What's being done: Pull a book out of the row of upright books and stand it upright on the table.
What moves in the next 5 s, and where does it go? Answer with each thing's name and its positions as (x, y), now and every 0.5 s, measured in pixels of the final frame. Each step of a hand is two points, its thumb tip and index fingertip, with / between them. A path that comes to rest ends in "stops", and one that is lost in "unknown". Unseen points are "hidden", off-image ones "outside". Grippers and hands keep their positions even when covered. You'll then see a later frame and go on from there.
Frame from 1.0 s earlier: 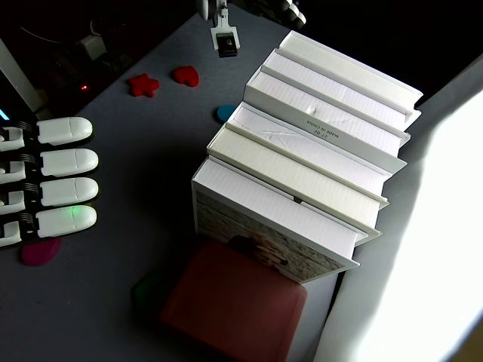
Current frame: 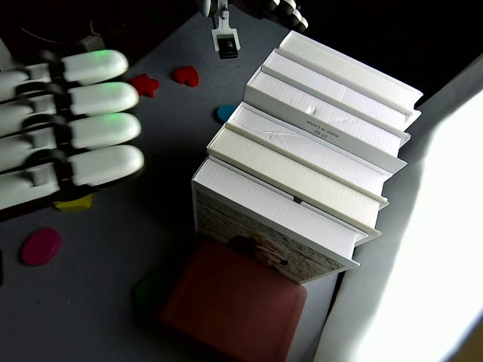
white book with creased top edge: (294, 167) (294, 167) (288, 163) (255, 143) (214, 127) (214, 127) (214, 127) (214, 127) (214, 126) (185, 113) (148, 102)
book with cream pages: (281, 198) (281, 198) (281, 198) (281, 198) (281, 198) (281, 198) (281, 198) (281, 198) (281, 198) (277, 203) (273, 207)
white book with brown photo cover: (266, 228) (266, 228) (266, 228) (266, 228) (266, 228) (266, 228) (266, 228) (266, 228) (266, 228) (263, 233) (259, 237)
left robot hand: (38, 172)/(143, 159) (135, 156)/(258, 147) (183, 155)/(297, 149) (143, 126)/(259, 98) (89, 113)/(186, 69) (94, 106)/(187, 43) (108, 100)/(194, 6) (122, 107)/(192, 6) (148, 130)/(197, 69) (119, 119)/(167, 55) (83, 94)/(118, 35)
right robot hand: (207, 17)/(306, 28) (206, 18)/(304, 30) (203, 21)/(302, 34) (204, 20)/(303, 34) (203, 16)/(303, 33) (204, 17)/(302, 33) (205, 20)/(301, 34) (206, 22)/(300, 34) (205, 24)/(294, 32) stops

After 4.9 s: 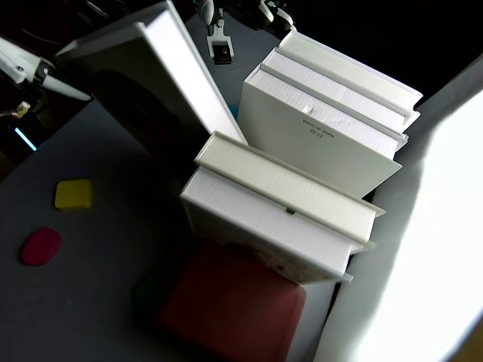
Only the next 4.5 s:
white book with creased top edge: (156, 97) (114, 119) (100, 136) (125, 137) (152, 119) (175, 117) (190, 108) (194, 107) stops
book with cream pages: (275, 205) (266, 216) (266, 216) (266, 216) (268, 216) (272, 219) stops
white book with brown photo cover: (260, 235) (251, 244) stops
left robot hand: (90, 98)/(130, 33) (54, 80)/(73, 44) (41, 91)/(77, 57) (66, 84)/(125, 60) (112, 71)/(167, 61) (149, 66)/(211, 57) (171, 63)/(270, 30) (147, 88)/(257, 48) (78, 131)/(160, 98) (0, 173)/(38, 152)
right robot hand: (208, 24)/(294, 31) (210, 27)/(298, 35) (209, 27)/(298, 34) (210, 27)/(297, 33) (210, 29)/(294, 31) (210, 29)/(294, 32) (210, 29)/(296, 32) (210, 27)/(297, 32) (207, 19)/(298, 25) (202, 6)/(300, 13)

